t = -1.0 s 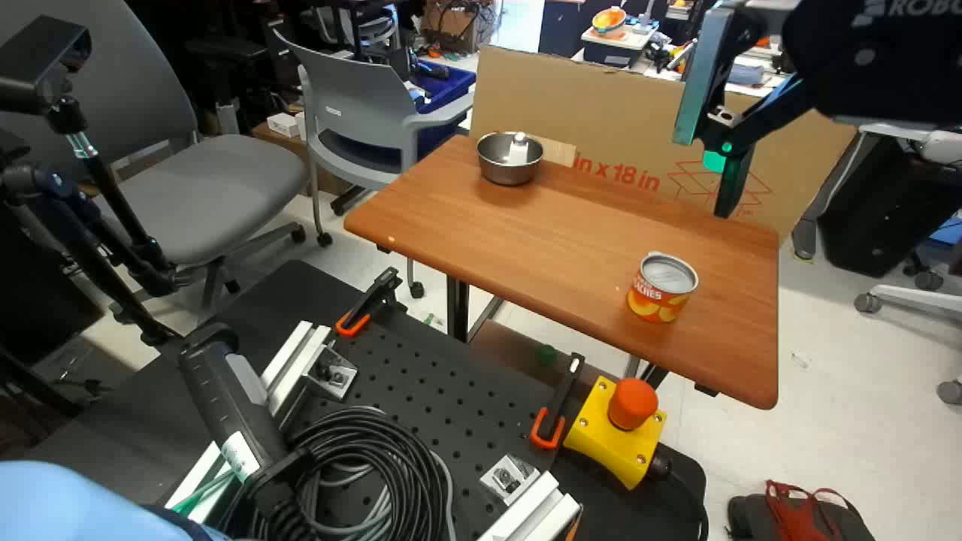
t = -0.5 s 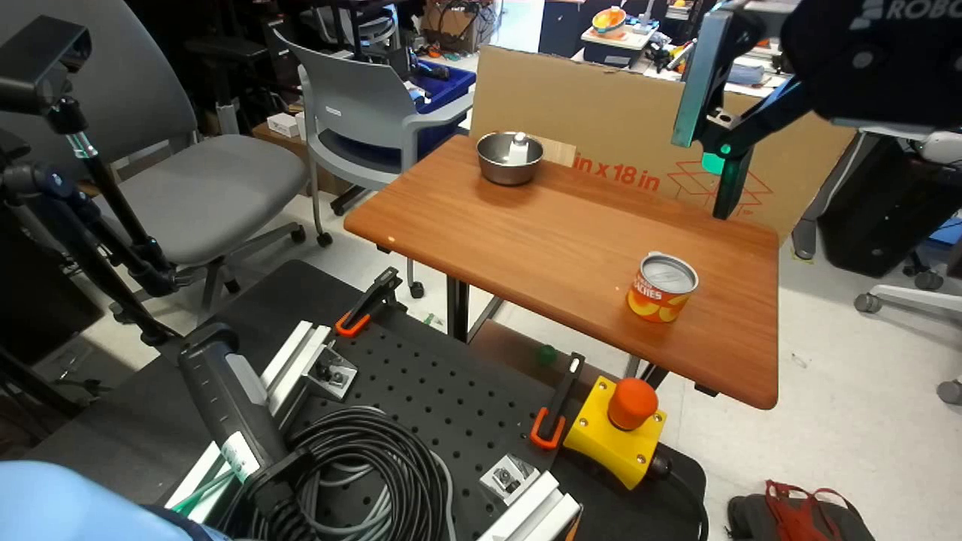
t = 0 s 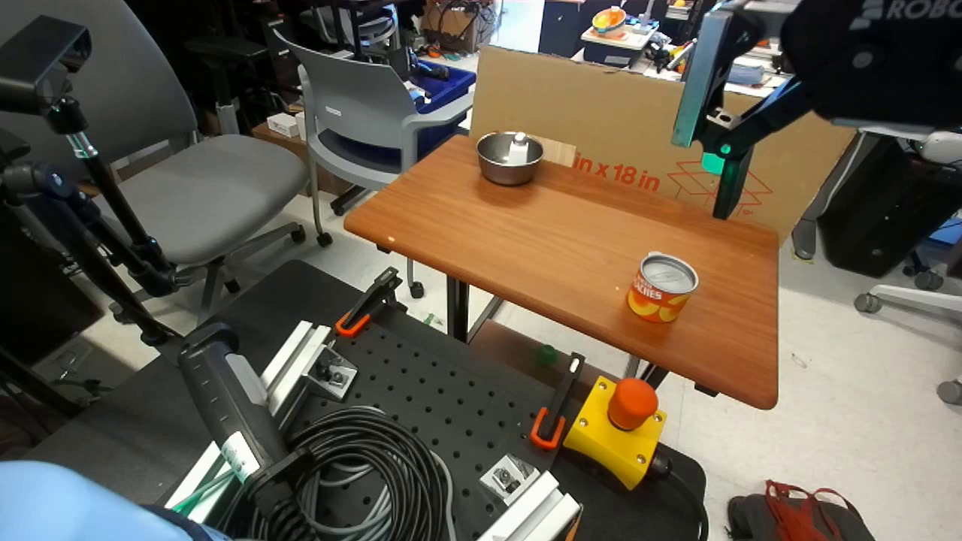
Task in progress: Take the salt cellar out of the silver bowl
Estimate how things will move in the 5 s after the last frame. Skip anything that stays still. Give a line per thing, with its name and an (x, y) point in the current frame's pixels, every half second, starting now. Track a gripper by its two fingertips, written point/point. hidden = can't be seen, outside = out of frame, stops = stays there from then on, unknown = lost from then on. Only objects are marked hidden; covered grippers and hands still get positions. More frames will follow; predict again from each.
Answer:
gripper: (953, 265)/(736, 215) (953, 265)/(736, 215) (939, 257)/(729, 212) (783, 122)/(646, 114) (610, 106)/(529, 97) (571, 124)/(507, 113) (551, 128)/(495, 119) (547, 133)/(494, 126) (540, 144)/(501, 140) (530, 148)/(513, 146) (529, 135)/(511, 134)

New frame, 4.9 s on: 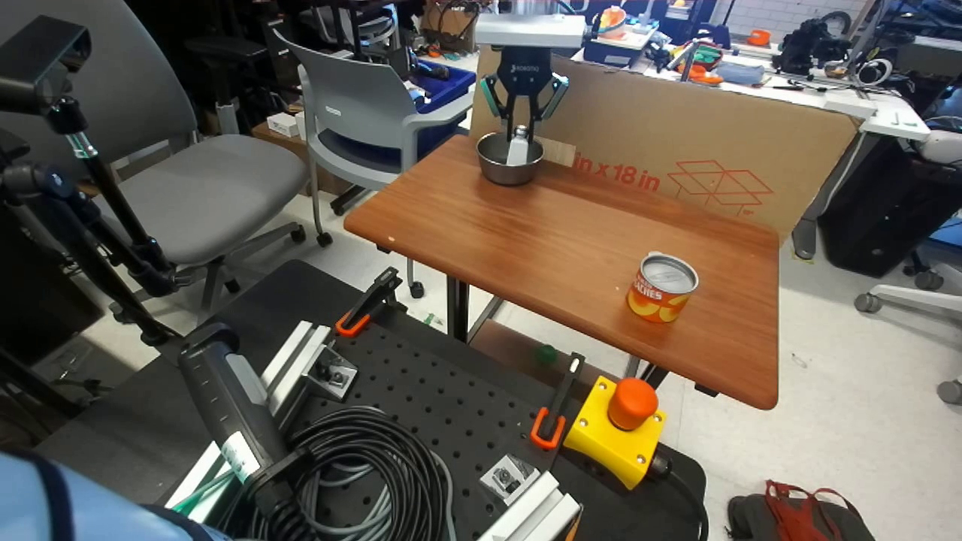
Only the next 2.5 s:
white salt cellar with silver cap: (517, 149) (514, 95) (519, 152) (524, 216) (528, 237) (529, 237)
gripper: (529, 141)/(511, 140) (527, 79)/(507, 80) (533, 138)/(510, 138) (538, 210)/(515, 209) (548, 227)/(507, 227) (561, 164)/(492, 158)

